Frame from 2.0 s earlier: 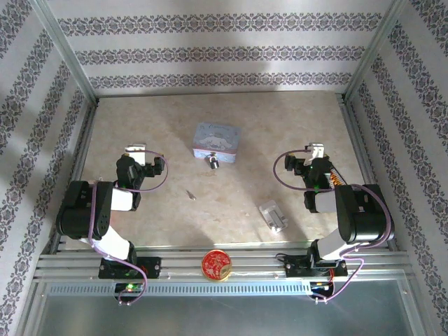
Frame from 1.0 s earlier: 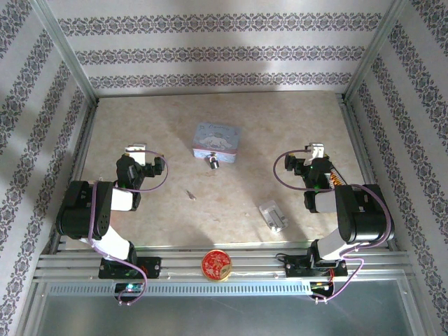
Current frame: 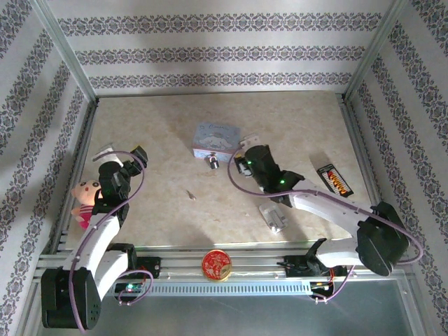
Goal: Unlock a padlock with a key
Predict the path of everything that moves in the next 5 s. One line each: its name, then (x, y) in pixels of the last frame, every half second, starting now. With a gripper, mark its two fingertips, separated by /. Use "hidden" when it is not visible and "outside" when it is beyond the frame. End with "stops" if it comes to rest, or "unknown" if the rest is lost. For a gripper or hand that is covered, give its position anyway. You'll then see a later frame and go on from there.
small silver key: (191, 195) (191, 195) hidden hidden hidden hidden (206, 160) (205, 159) (203, 156) (201, 153) (202, 152)
robot's left gripper: (114, 160)/(132, 145) (118, 171)/(131, 151) (119, 173)/(132, 153) (119, 174)/(132, 154) (119, 173)/(131, 153) (129, 170)/(141, 151) (155, 168)/(163, 154) (190, 159)/(196, 149) (196, 153)/(199, 147) (199, 150)/(201, 145) (200, 147)/(200, 146)
robot's right gripper: (240, 154)/(257, 148) (201, 194)/(209, 186) (188, 199)/(194, 192) (187, 199)/(193, 192) (190, 196)/(191, 195) (199, 186)/(199, 186) (207, 168)/(207, 168) (208, 161)/(208, 161) (206, 157)/(206, 157) stops

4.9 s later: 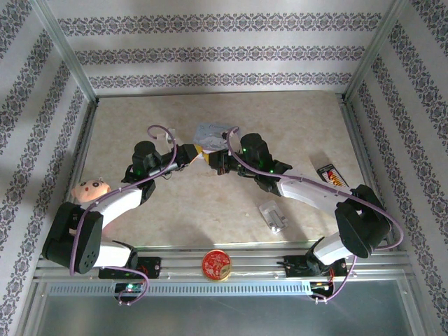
small silver key: (202, 152) (202, 151) (203, 151) (208, 149) (216, 150) (217, 150) (217, 150) (218, 152) hidden hidden hidden
robot's left gripper: (200, 148)/(200, 146) (200, 147)/(201, 144) (202, 144)/(202, 144) (205, 141)/(205, 141) (216, 143)/(216, 143) (216, 143)/(216, 143) (217, 143)/(217, 143) (216, 143)/(217, 140) (187, 131)/(203, 121) (187, 135)/(207, 126) (188, 134)/(206, 125)
robot's right gripper: (206, 154)/(206, 154) (205, 154)/(205, 154) (205, 155)/(205, 155) (217, 159)/(223, 157) (217, 159)/(221, 157) (216, 156)/(218, 154) (216, 154)/(217, 154) (216, 153)/(216, 153) (235, 161)/(235, 161) (253, 156)/(253, 156) (253, 142)/(253, 142)

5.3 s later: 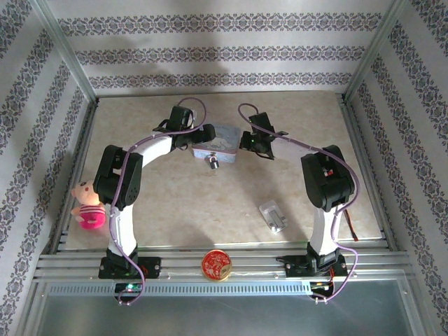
small metal padlock: (214, 162) (211, 166) (209, 170) (208, 172) (208, 172) hidden hidden hidden hidden hidden hidden
light blue tin box: (216, 144) (210, 148) (204, 152) (201, 154) (201, 154) (200, 154) (198, 153) stops
robot's left gripper: (192, 138)/(210, 129) (191, 149)/(208, 140) (181, 165)/(197, 151) (167, 166)/(180, 151) (195, 184)/(209, 176) (204, 171)/(218, 164) (196, 169)/(210, 162) (194, 170)/(207, 165) (191, 172)/(202, 168) (193, 171)/(205, 166) (196, 170)/(205, 167)
robot's right gripper: (245, 140)/(245, 140) (236, 137)/(236, 137) (224, 141)/(224, 141) (243, 145)/(243, 145) (249, 170)/(249, 170) (248, 167)/(248, 167) (248, 167)/(248, 167) (248, 167)/(248, 167) (247, 167)/(247, 167) stops

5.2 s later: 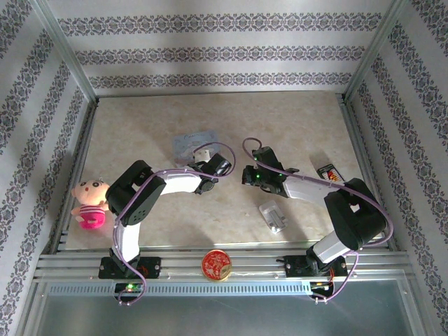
small silver key: hidden hidden (229, 188) (224, 184) (222, 182) stops
light blue tin box: (197, 151) (197, 151) (203, 154) (204, 154) (204, 154) (204, 154) (204, 153) stops
robot's left gripper: (197, 170)/(206, 167) (200, 169)/(206, 167) (212, 168)/(218, 166) (214, 171)/(221, 168) stops
robot's right gripper: (244, 173)/(244, 173) (241, 183)/(241, 183) (233, 187)/(233, 187) (226, 186)/(226, 186) (222, 184)/(222, 184) stops

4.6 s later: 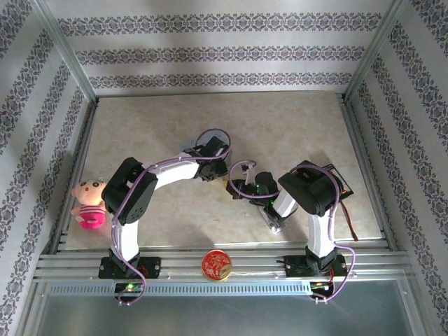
robot's right gripper: (224, 181)/(224, 181) (224, 181)/(224, 181) (226, 180)/(226, 180) (227, 178)/(227, 178) (226, 176)/(226, 176) (225, 174)/(225, 174) (228, 176)/(231, 176) (230, 176)/(233, 177) (225, 176)/(229, 176) (223, 179)/(229, 177) (225, 174)/(231, 173)

